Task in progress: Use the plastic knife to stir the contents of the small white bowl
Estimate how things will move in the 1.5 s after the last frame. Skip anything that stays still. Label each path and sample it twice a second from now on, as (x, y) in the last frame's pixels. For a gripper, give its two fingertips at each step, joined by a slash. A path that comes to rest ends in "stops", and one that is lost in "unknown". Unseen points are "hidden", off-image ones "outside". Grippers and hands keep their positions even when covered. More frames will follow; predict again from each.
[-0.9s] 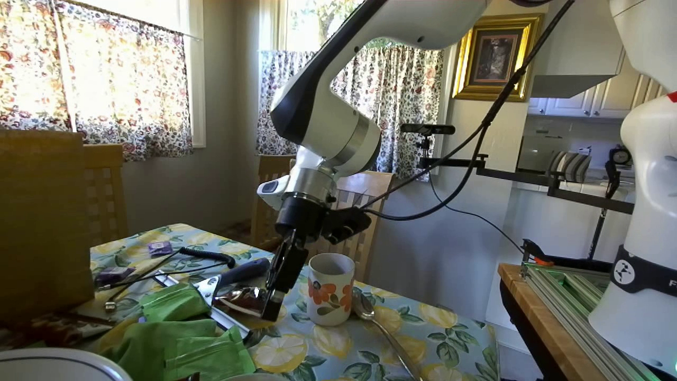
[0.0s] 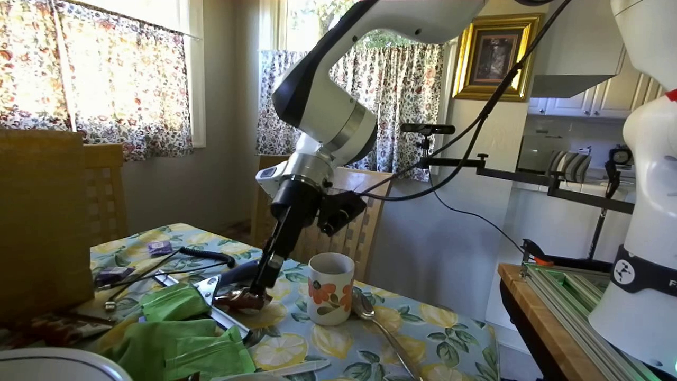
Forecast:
gripper: (258, 297)/(268, 291) (256, 219)/(282, 175) (264, 178)/(294, 121) (264, 178)/(294, 121)

